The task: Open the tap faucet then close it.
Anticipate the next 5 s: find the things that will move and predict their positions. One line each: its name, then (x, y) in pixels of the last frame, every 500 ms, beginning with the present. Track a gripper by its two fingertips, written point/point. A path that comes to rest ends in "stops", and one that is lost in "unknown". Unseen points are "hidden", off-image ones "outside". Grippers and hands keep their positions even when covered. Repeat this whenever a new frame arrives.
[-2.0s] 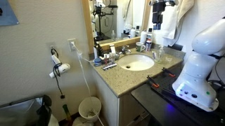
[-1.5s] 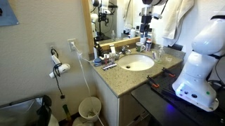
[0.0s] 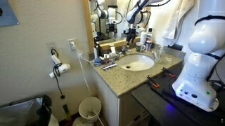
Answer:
gripper: (132, 43)/(128, 45) (132, 44)/(128, 46) (132, 48)/(128, 49) (130, 47)/(126, 49) (128, 47)/(126, 49) (127, 48)/(127, 48) (127, 48)/(127, 48) (128, 47)/(128, 47) stops

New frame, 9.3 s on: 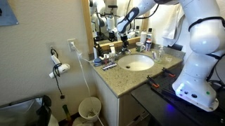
gripper: (127, 50)/(126, 51) (126, 50)/(126, 51) (127, 48)/(124, 50) (127, 47)/(122, 49) (127, 47)/(123, 48) (129, 46)/(124, 47) (128, 46)/(125, 47) (128, 46)/(127, 47) stops

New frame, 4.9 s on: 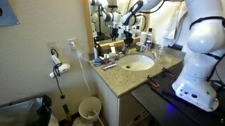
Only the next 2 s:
gripper: (129, 47)/(128, 48) (130, 48)/(128, 48) (131, 49)/(129, 49) (133, 48)/(128, 49) (132, 43)/(126, 44)

